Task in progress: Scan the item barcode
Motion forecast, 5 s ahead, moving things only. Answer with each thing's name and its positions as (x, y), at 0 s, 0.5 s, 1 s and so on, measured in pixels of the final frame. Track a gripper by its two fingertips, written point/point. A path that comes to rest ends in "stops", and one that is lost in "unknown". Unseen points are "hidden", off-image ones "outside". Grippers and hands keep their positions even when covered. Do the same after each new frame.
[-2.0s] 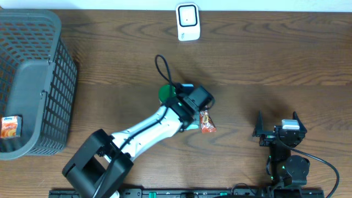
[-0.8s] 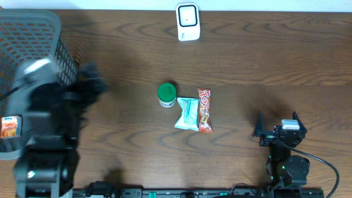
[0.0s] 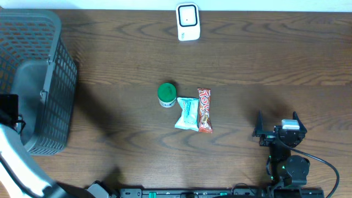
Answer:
robot's left gripper: (6, 136)/(8, 105) (6, 149)/(10, 122) (10, 150)/(14, 125) (14, 148)/(17, 123) (9, 145)/(13, 118) (8, 136)/(14, 110) (9, 140)/(17, 114) (12, 136)/(18, 119) (9, 132)/(15, 118) (5, 93)/(8, 76) (100, 70)/(109, 60)

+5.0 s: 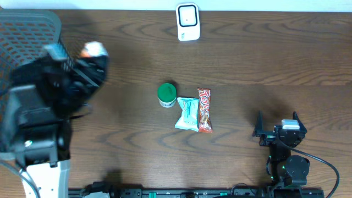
small orange box: (93, 52) (143, 86) (147, 98) (151, 109) (153, 115) stops
robot's left gripper: (100, 70)/(109, 60) (138, 99)/(152, 92) (137, 110)/(153, 103) (122, 99)/(148, 87) (44, 35)/(86, 20) (0, 52)/(52, 32) outside outside outside outside outside
robot's right gripper: (260, 111)/(292, 112) (260, 111)/(292, 112) (260, 111)/(292, 112) (260, 111)/(292, 112) (260, 111)/(292, 112) (260, 111)/(292, 112) (251, 110)/(282, 105) (231, 124)/(253, 110) (193, 103)/(215, 93) (144, 99)/(167, 86) (153, 85)/(181, 85)

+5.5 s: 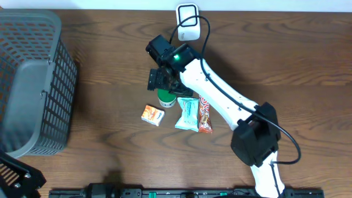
robot's right gripper: (154, 87)/(181, 93) (156, 93)/(180, 100) (156, 98)/(176, 102) (157, 98)/(178, 101) (158, 99)/(178, 104) (155, 100)/(178, 104) (155, 106)/(179, 101) (149, 102)/(174, 99) (151, 99)/(176, 96) (154, 101)/(175, 97) (158, 105)/(174, 102)

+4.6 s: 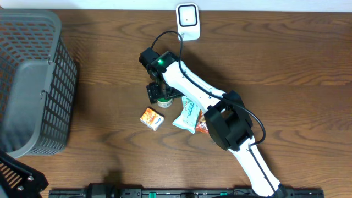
white jar with green lid: (164, 95) (172, 100) (180, 104) (186, 95) (185, 92) (190, 68) (194, 48) hidden hidden hidden hidden
robot's right gripper: (156, 101)/(174, 97) (160, 107)/(175, 104) (169, 108)/(185, 109) (174, 96)/(187, 101) (173, 94)/(186, 99) (173, 76)/(187, 79) (182, 38)/(200, 36) (177, 9)/(195, 7) outside (183, 1)/outside (190, 10)/(207, 6)

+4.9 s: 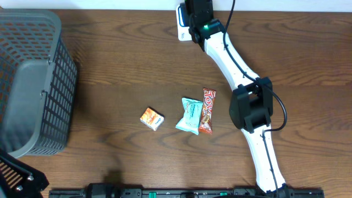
white jar with green lid: hidden hidden hidden (330, 68) (338, 94) (346, 121) hidden hidden hidden (349, 133) (349, 133)
robot's right gripper: (188, 6)/(205, 3) (219, 23)/(239, 20) (277, 38)/(296, 43) (330, 67)/(347, 78) (336, 107)/(349, 120) outside (345, 64)/(351, 92) (242, 57)/(265, 68) (182, 98)/(207, 87) (174, 130)/(196, 113) (177, 137)/(196, 120)

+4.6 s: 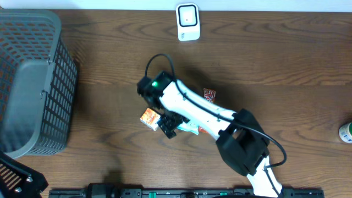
light teal packet: (190, 116) (190, 116) (193, 113) (191, 113) (170, 121) (167, 118) (170, 121) (172, 121) (173, 121) (175, 113) (185, 75)
red candy bar: (207, 111) (207, 111) (211, 110) (217, 109) stops
robot's right gripper: (176, 134)/(197, 117) (176, 134)/(195, 117) (184, 121)/(195, 110) (200, 121)/(200, 121) (172, 131)/(172, 131) (172, 126)/(172, 126) (174, 128)/(175, 128) (177, 128)/(177, 128) (176, 128)/(176, 128) (180, 120)/(180, 120) (189, 82)/(189, 82)

